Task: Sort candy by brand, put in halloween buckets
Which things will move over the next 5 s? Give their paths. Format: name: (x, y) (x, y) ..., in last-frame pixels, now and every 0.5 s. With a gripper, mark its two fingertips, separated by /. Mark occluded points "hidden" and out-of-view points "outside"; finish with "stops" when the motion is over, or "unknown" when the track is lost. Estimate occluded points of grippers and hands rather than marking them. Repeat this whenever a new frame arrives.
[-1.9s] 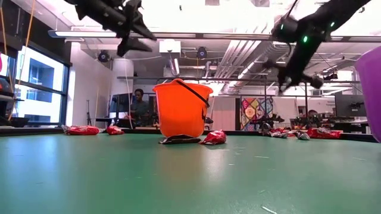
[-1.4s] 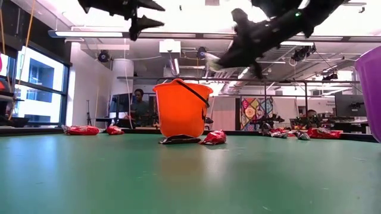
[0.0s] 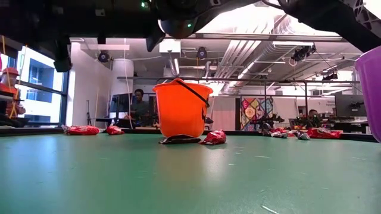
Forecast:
small red wrapped candy: hidden hidden hidden hidden hidden hidden (83, 127) (91, 113) (95, 86) hidden hidden
robot's left gripper: outside outside outside (126, 58)/(133, 51) (85, 112)/(96, 113) (75, 124)/(87, 127) (76, 128)/(84, 130) (82, 126)/(82, 126) (95, 81)/(95, 81) (26, 13)/(26, 13) outside
robot's right gripper: outside outside (141, 58)/(139, 69) (234, 57)/(234, 68) (234, 77)/(235, 81) (235, 92)/(237, 95) (233, 91)/(236, 94) (233, 91)/(236, 95) (232, 90)/(235, 94) stops

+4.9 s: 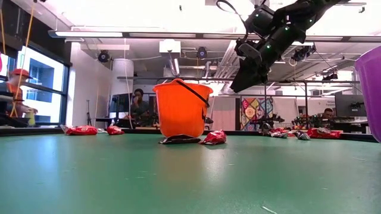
small pinkish wrapped candy: hidden hidden hidden hidden hidden hidden (313, 119) (274, 102) hidden hidden hidden
robot's left gripper: outside outside (107, 63)/(112, 50) (127, 75)/(132, 66) (127, 76)/(132, 68) (129, 76)/(134, 69) (131, 75)/(136, 68) (136, 56)/(141, 49) (150, 22)/(151, 11) (153, 24)/(156, 12) (167, 25)/(169, 9)
robot's right gripper: (231, 90)/(234, 93) (229, 74)/(232, 78) (280, 102)/(288, 102) (302, 113)/(312, 111) (313, 131)/(323, 128) (316, 133)/(325, 130) (319, 131)/(319, 131) (285, 98)/(285, 98) (198, 33)/(198, 33) outside outside

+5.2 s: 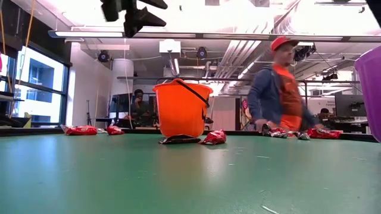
orange and white wrapped candy: (68, 129) (68, 129) (68, 129) (68, 129) (68, 129) (68, 129) (68, 129) (68, 129) (68, 129) (78, 117) (91, 102)
robot's left gripper: (167, 25)/(169, 10) (167, 28)/(169, 15) (159, 30)/(160, 18) (126, 45)/(128, 36) (110, 94)/(118, 91) (98, 107)/(109, 107) (79, 118)/(90, 121) (70, 122)/(80, 128) (65, 126)/(72, 132) (69, 132)/(70, 132) (96, 92)/(96, 92)
robot's right gripper: outside outside outside (123, 11)/(134, 28) (234, 61)/(236, 60) (264, 90)/(267, 96) (244, 95)/(249, 102) (239, 91)/(244, 99) (240, 92)/(244, 99) (245, 98)/(249, 103) (244, 98)/(248, 102)

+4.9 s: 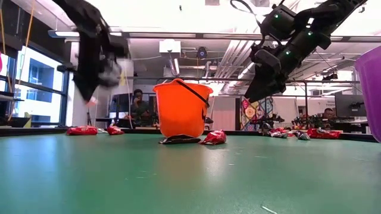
robot's left gripper: (87, 102)/(87, 102) (59, 20)/(59, 20) outside outside (108, 67)/(116, 53) (107, 111)/(118, 111) (93, 128)/(106, 127) (127, 97)/(138, 93) (126, 68)/(135, 62) (119, 74)/(128, 69) (119, 74)/(128, 69)
robot's right gripper: (245, 99)/(249, 103) (243, 98)/(247, 100) (243, 98)/(247, 100) (240, 94)/(244, 97) (231, 83)/(237, 89) (223, 65)/(229, 73) (226, 70)/(232, 77) (260, 83)/(271, 85) (286, 123)/(299, 124) (286, 129)/(296, 132) (290, 132)/(298, 134)

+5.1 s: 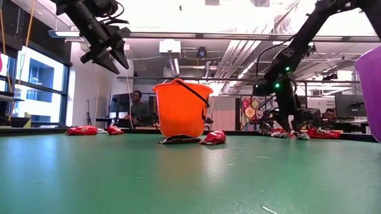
red and white wrapped candy: (292, 134) (291, 113) (264, 84) (184, 44) (96, 8) hidden hidden hidden hidden hidden hidden
robot's left gripper: (119, 74)/(128, 69) (120, 73)/(129, 69) (124, 70)/(132, 66) (133, 65)/(138, 59) (145, 16)/outside (145, 16)/outside (146, 20)/(150, 4) (137, 26)/(143, 12) (107, 80)/(118, 75) (95, 119)/(107, 118) (95, 131)/(108, 130)
robot's right gripper: (292, 135)/(299, 136) (296, 131)/(299, 131) (269, 84)/(269, 84) (185, 40)/(185, 40) (98, 9)/(98, 9) outside outside (102, 40)/(105, 55) (208, 70)/(206, 79) (233, 86)/(239, 93) (251, 101)/(253, 103)

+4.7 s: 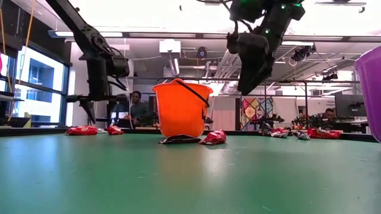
small green wrapped candy: (101, 131) (101, 131) (101, 131) (108, 118) (123, 74) hidden hidden hidden hidden hidden hidden
robot's left gripper: (95, 124)/(108, 124) (94, 132)/(106, 132) (97, 134)/(101, 135) (112, 123)/(112, 123) (120, 57)/(120, 57) outside outside (83, 37)/(97, 15) (124, 86)/(134, 77) (84, 107)/(97, 109) (77, 114)/(90, 118)
robot's right gripper: (239, 93)/(243, 97) (253, 103)/(255, 104) (252, 102)/(254, 104) (251, 102)/(253, 104) (241, 98)/(242, 100) (239, 97)/(240, 99) (235, 96)/(237, 97) (235, 95)/(237, 97) (246, 78)/(254, 82) (242, 84)/(251, 88) (242, 85)/(249, 89)

